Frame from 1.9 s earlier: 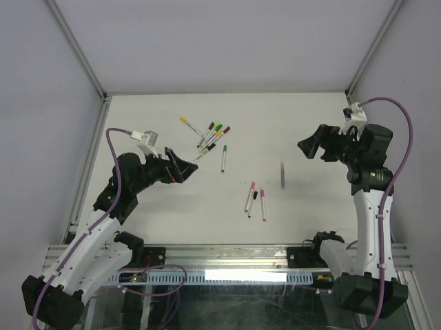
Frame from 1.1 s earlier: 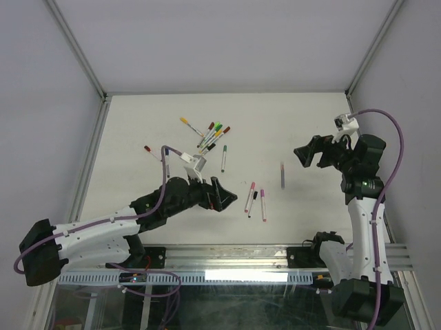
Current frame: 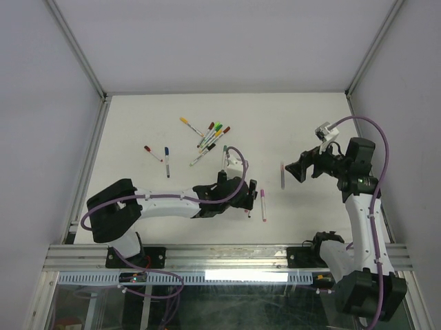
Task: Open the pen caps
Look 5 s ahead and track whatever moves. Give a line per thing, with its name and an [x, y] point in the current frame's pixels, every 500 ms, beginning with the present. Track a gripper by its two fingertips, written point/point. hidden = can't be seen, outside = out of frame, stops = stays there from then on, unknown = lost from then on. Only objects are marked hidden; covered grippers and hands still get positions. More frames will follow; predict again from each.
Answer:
robot's left gripper: [234, 192]/[254, 198] [235, 191]/[255, 197] [239, 194]/[252, 198] [241, 196]/[251, 199] [242, 198]/[247, 199] [237, 197]/[241, 198] [235, 197]/[240, 198] [233, 197]/[241, 199] [230, 198]/[239, 201] [234, 201]/[240, 203] [237, 201]/[239, 202]
robot's right gripper: [286, 166]/[303, 154] [285, 167]/[302, 155] [285, 167]/[301, 155] [285, 167]/[301, 155] [285, 167]/[301, 155] [285, 167]/[301, 154] [285, 167]/[301, 154] [284, 167]/[300, 155] [284, 167]/[300, 155] [284, 168]/[300, 155] [278, 170]/[293, 157]

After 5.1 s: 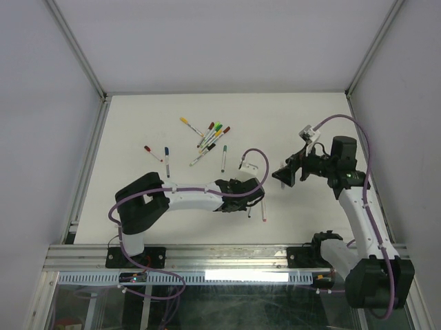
robot's left gripper: [237, 201]/[239, 201] [235, 199]/[236, 199] [239, 191]/[241, 191] [245, 186]/[247, 186] [246, 184]/[247, 184] [246, 183]/[248, 183] [245, 183]/[247, 183] [245, 184]/[247, 184] [245, 184]/[246, 184] [240, 186]/[241, 186] [245, 184]/[246, 184]
robot's right gripper: [273, 174]/[285, 161] [254, 175]/[263, 174] [246, 175]/[254, 179] [240, 178]/[248, 182] [239, 177]/[248, 181] [241, 175]/[249, 179] [241, 174]/[249, 178] [241, 174]/[249, 178] [241, 174]/[249, 178] [243, 171]/[248, 174] [241, 176]/[246, 179]

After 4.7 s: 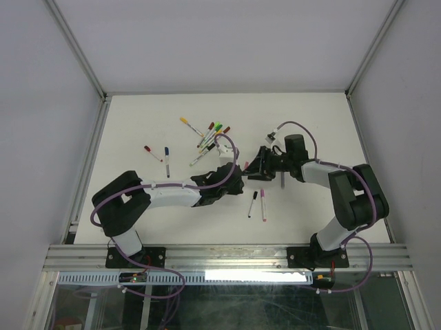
white pen with pink end: [244, 177] [248, 178] [249, 177] [250, 177] [250, 175] [251, 170] [253, 171] [251, 174] [249, 176] stops
pink pen cap: [246, 165] hidden hidden hidden [252, 163] [250, 157] [252, 157] [249, 160] [247, 162] [245, 164] [244, 165]
robot's left gripper: [241, 184]/[243, 184] [246, 185]/[248, 185] [247, 185]/[249, 185] [247, 184]/[249, 184] [236, 189]/[249, 190] [221, 180]/[236, 185] [216, 172]/[226, 179] [217, 166]/[226, 175] [217, 163]/[223, 171] [225, 163]/[230, 166] [238, 160]/[242, 161]

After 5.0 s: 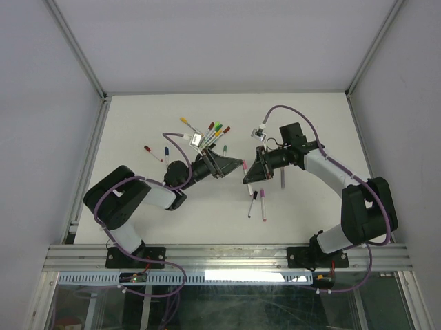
white pen with pink end: [247, 178] [247, 179] [247, 179] [246, 179] [244, 177] [241, 176] [244, 175] [259, 165] [271, 156] [287, 153] [290, 151]
pink pen cap: [244, 165] [244, 165] [243, 166] [242, 165] [240, 163] hidden hidden hidden hidden [263, 131] [264, 131]
robot's left gripper: [239, 160]/[243, 161] [244, 160]/[247, 160] [246, 161]/[248, 161] [247, 162]/[247, 163] [243, 157]/[243, 157] [234, 138]/[234, 138] [197, 98]/[198, 98] [202, 151]/[203, 150] [229, 145]/[230, 144] [258, 132]/[259, 131] [266, 130]/[267, 129]
robot's right gripper: [243, 181]/[243, 181] [242, 181]/[243, 181] [242, 182]/[242, 181] [242, 182]/[242, 182] [239, 182]/[240, 181] [235, 176]/[235, 175] [240, 180]/[241, 180] [255, 171]/[256, 171] [272, 158]/[273, 158] [289, 154]/[290, 154] [288, 152]/[290, 151]

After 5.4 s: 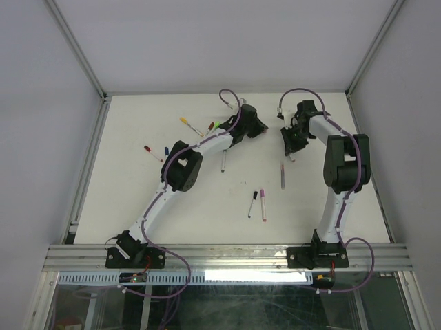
white pen with pink end: [289, 149] [289, 155] [289, 160] stops
pink pen cap: [265, 131] [272, 134] [278, 137] [291, 137] [306, 136] [319, 134] [317, 134] [316, 135] [294, 140] [285, 142] [283, 141]
robot's left gripper: [266, 130]/[267, 129] [278, 137]/[279, 136] [280, 137]/[282, 136] [279, 137]/[282, 135] [276, 136]/[282, 133] [261, 125]/[272, 125] [233, 147]/[245, 152] [215, 159]/[226, 165] [208, 166]/[218, 172] [206, 175]/[216, 179] [206, 175]/[216, 180]
robot's right gripper: [287, 154]/[289, 154] [290, 163]/[292, 163] [289, 164]/[292, 165] [288, 166]/[291, 166] [291, 164]/[297, 165] [314, 131]/[324, 132] [317, 130]/[325, 130] [314, 134]/[317, 134] [298, 140]/[298, 140] [282, 143]/[283, 143] [284, 142]/[288, 141]

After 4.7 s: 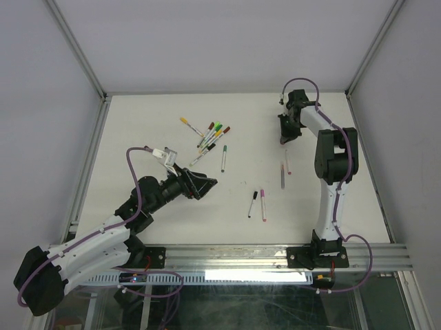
grey-purple pen with orange tip: [283, 175] [283, 175] [283, 175] [283, 175] [283, 175] [282, 175] [280, 176] [277, 177] [274, 176] [268, 173] [263, 171]
robot's left gripper: [206, 175]/[216, 179] [206, 176]/[217, 180] [202, 180]/[215, 186] [204, 182]/[216, 187] [201, 182]/[213, 185] [200, 181]/[212, 183] [202, 181]/[213, 183] [205, 182]/[215, 184] [218, 183]/[228, 180] [232, 173]/[241, 168] [249, 164]/[255, 161]
robot's right gripper: [284, 142]/[284, 142] [284, 143]/[290, 143] [285, 149]/[296, 146] [276, 170]/[291, 162] [280, 178]/[293, 174] [279, 179]/[284, 177] [279, 180]/[281, 179] [277, 180]/[278, 180] [274, 180]/[275, 179] [269, 175]/[269, 174] [262, 174]/[263, 173]

